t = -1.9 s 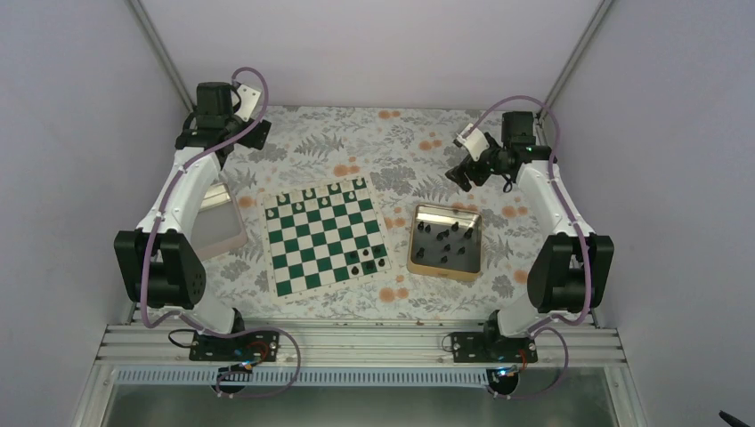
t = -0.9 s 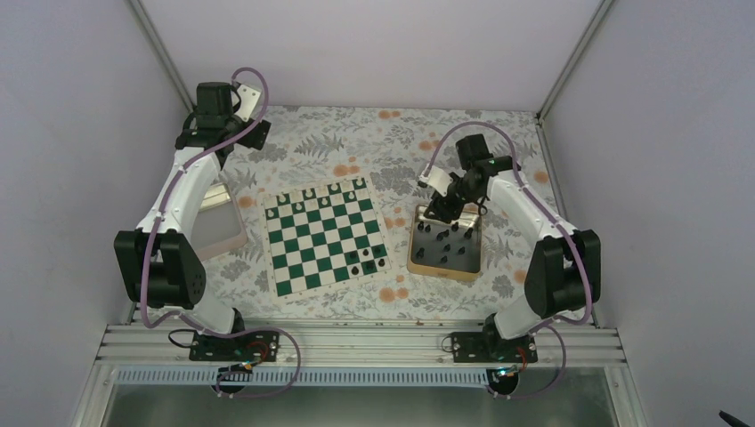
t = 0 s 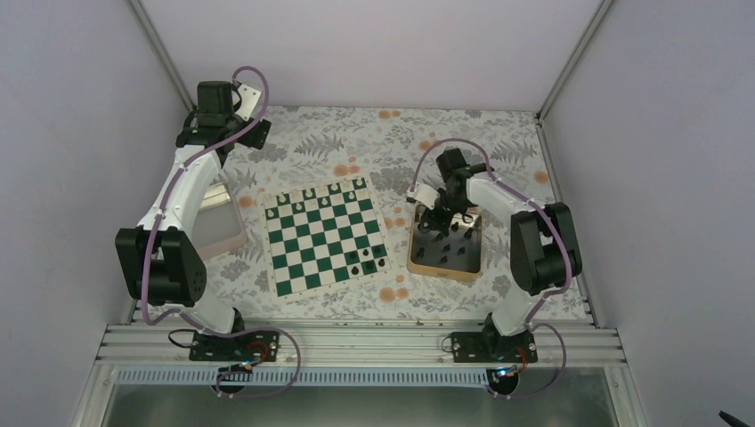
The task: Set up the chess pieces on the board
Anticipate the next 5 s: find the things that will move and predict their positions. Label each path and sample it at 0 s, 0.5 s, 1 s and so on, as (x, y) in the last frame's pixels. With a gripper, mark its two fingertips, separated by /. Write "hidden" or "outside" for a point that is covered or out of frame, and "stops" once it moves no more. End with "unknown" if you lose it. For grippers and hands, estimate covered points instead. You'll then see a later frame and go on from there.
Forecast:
robot's left gripper: (228, 108)/(264, 126) (228, 108)/(265, 126) (229, 108)/(265, 126) (230, 109)/(266, 127) (231, 110)/(267, 129) (231, 110)/(267, 129) (229, 109)/(265, 127) (207, 105)/(246, 121) (205, 106)/(243, 125) (201, 113)/(240, 132) (203, 114)/(242, 133)
robot's right gripper: (422, 228)/(426, 220) (419, 224)/(422, 218) (420, 224)/(424, 217) (418, 224)/(421, 219) (420, 221)/(421, 219) (399, 212)/(400, 210) (329, 239)/(329, 236) (294, 257)/(293, 255) (283, 284)/(283, 281) stops

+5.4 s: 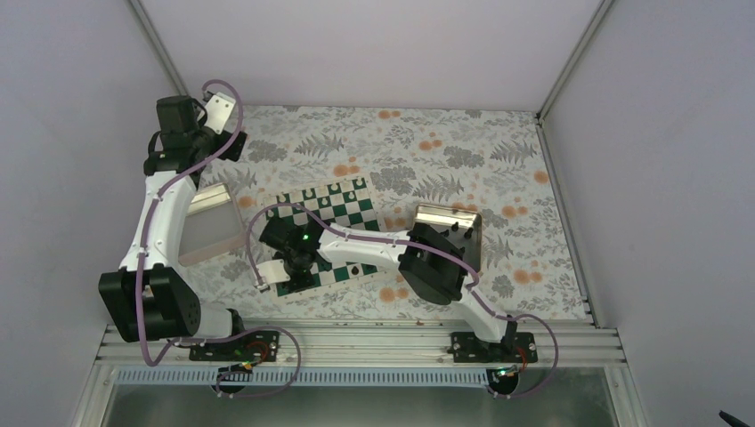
robot's left gripper: (204, 115)/(242, 134) (204, 119)/(242, 138) (204, 119)/(242, 138) (205, 120)/(243, 139) (203, 123)/(241, 142) (202, 125)/(240, 144) (202, 128)/(240, 146) (204, 127)/(241, 145) (205, 128)/(243, 145) (209, 135)/(246, 152) (209, 134)/(245, 150)
robot's right gripper: (284, 288)/(283, 286) (282, 289)/(280, 283) (282, 288)/(280, 282) (280, 296)/(278, 290) (268, 299)/(266, 294) (270, 301)/(267, 296) (270, 300)/(269, 298) (281, 277)/(281, 275) (273, 277)/(273, 275) (266, 275)/(265, 273) (268, 282)/(268, 280)

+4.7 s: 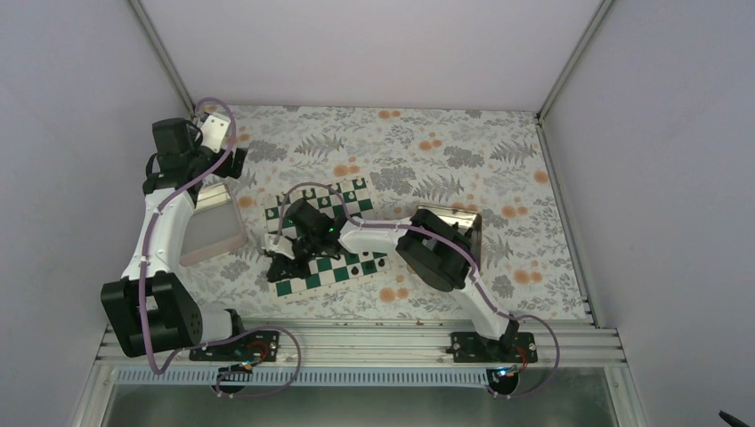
robot's right gripper: (269, 279)/(269, 278) (266, 286)/(266, 284) (270, 289)/(270, 285) (271, 288)/(270, 283) (279, 270)/(278, 263) (298, 289)/(298, 284) (295, 300)/(295, 295) (288, 293)/(288, 287) (289, 300)/(289, 288) (283, 305)/(282, 292) (284, 307)/(282, 295)

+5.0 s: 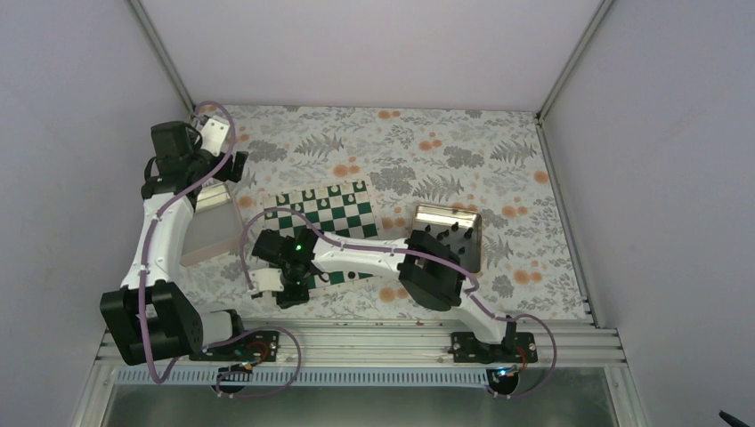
robot's right gripper: (284, 307)/(282, 294) (283, 304)/(282, 299) (276, 300)/(275, 293) (282, 305)/(281, 294) (285, 307)/(284, 300) (284, 303)/(284, 301) (273, 292)/(273, 289) (277, 287)/(276, 284) (277, 288)/(277, 284) (279, 277)/(280, 265) (379, 147)/(387, 138)

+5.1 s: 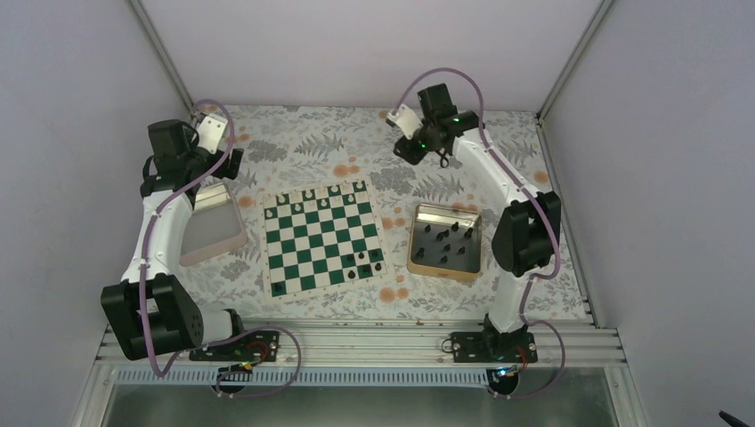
robot's right gripper: (394, 153)/(403, 144) (425, 192)/(430, 187) (436, 227)/(442, 221) (439, 238)/(444, 230) (439, 235)/(444, 227) (440, 235)/(442, 230) (441, 232)/(441, 231) (405, 208)/(406, 207) (330, 254)/(330, 253) (300, 271)/(299, 270) (291, 281)/(291, 280)

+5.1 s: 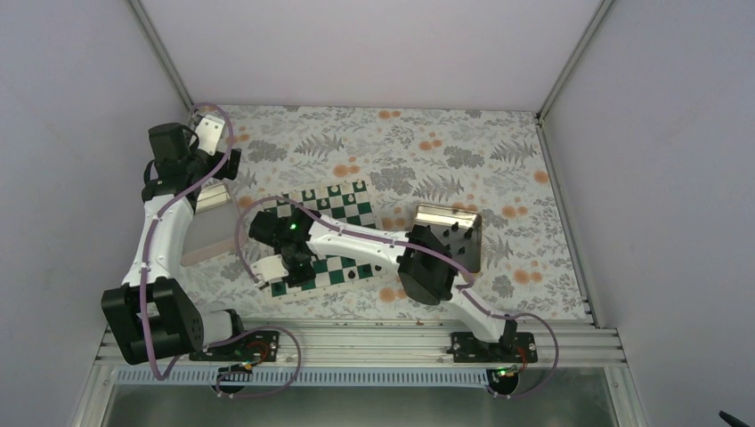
robot's right gripper: (291, 281)/(291, 280) (292, 283)/(292, 282) (291, 283)/(291, 282) (293, 287)/(291, 280) (295, 264)/(293, 255) (415, 195)/(419, 188) (458, 212)/(463, 206) (468, 225)/(474, 220) stops

